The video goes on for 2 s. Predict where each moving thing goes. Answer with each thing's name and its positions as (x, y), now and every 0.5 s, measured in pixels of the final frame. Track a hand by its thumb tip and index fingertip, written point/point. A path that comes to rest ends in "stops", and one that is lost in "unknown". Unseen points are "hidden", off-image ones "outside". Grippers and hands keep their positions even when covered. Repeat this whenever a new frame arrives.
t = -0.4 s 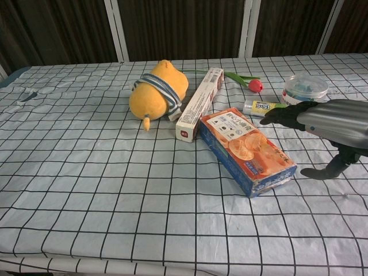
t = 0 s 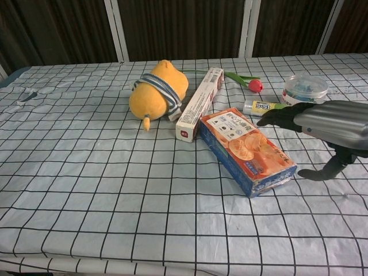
five-fingered robot hand: (298, 173)/(258, 124) (300, 174)/(261, 135) (297, 168)/(259, 137) (335, 154)/(293, 109) outside

